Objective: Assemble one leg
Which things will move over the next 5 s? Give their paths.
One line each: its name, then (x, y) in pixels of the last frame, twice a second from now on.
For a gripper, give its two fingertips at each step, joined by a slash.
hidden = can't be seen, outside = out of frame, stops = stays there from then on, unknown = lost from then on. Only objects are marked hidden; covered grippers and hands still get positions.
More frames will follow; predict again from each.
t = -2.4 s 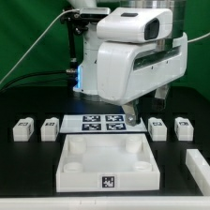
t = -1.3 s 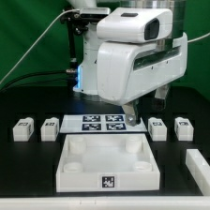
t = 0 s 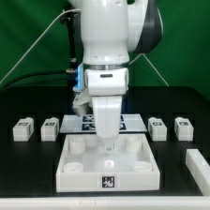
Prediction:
white square tabletop: (108, 162) (108, 162) (105, 163) (104, 163) (133, 173) (146, 175) (151, 176) stops
gripper: (112, 148)/(111, 136) (106, 150)/(106, 142) (106, 147)/(106, 145) (106, 147)/(106, 146) (123, 155)/(123, 154) (137, 159)/(137, 157) (143, 159)/(143, 157) (144, 164)/(141, 153) (144, 167)/(140, 150) (144, 166)/(141, 149) (167, 133)/(176, 120)

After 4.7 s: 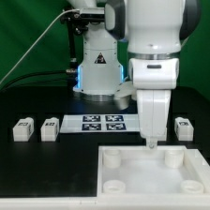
white table leg with tags: (184, 129) (184, 129) (184, 129) (184, 129) (184, 129) (184, 129) (184, 129) (187, 128) (190, 128) (190, 128) (182, 107)
gripper: (149, 153)/(148, 138) (178, 126)/(195, 116) (178, 125)/(208, 120) (182, 125)/outside (175, 122)/(206, 123) (173, 121)/(203, 123) (177, 128)/(206, 130) (180, 129)/(204, 130) (185, 129)/(198, 130) (185, 129)/(198, 130) (178, 113)/(192, 112)

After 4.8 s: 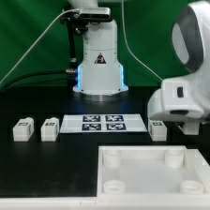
white table leg with tags: (188, 123) (178, 90) (184, 87) (186, 95) (190, 108) (187, 122) (184, 144) (193, 158) (196, 159) (197, 161) (198, 163)
gripper: (183, 125)/(197, 125) (170, 85)/(186, 85) (177, 84)/(193, 82) (186, 84)/(206, 81) (187, 95)/(206, 92) (174, 100)/(195, 100) (171, 128)/(193, 127) (182, 150)/(202, 149) (186, 150)/(206, 148) (186, 159)/(206, 158) (185, 160)/(205, 159)

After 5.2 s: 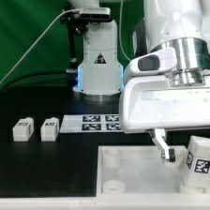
white table leg with tags: (198, 164) (198, 164) (198, 164) (198, 164) (197, 164) (195, 164) (193, 164) (193, 165) stops
gripper: (175, 161)/outside (173, 162)/outside (172, 160)/outside (168, 159)/outside (171, 160)/outside (182, 159)/(203, 156) (184, 156)/(204, 160) (188, 156)/(199, 164) (188, 153)/outside (182, 153)/outside (173, 161)/outside

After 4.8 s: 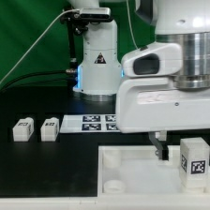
gripper: (169, 159)/outside (182, 160)/(205, 158) (181, 158)/(202, 162) (182, 155)/(191, 164) (181, 152)/(194, 168) (175, 153)/outside (173, 159)/outside (185, 158)/(208, 159) (187, 155)/(203, 163) (193, 155)/(197, 165) (192, 150)/outside

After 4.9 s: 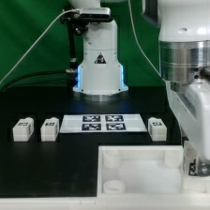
gripper: (190, 151)/(202, 170) (186, 151)/outside (176, 158)/outside (186, 157)/outside (184, 155)/(205, 161) (184, 151)/(189, 162) (183, 148)/(193, 167) (180, 154)/outside (176, 158)/outside (178, 160)/outside (185, 159)/(207, 163)

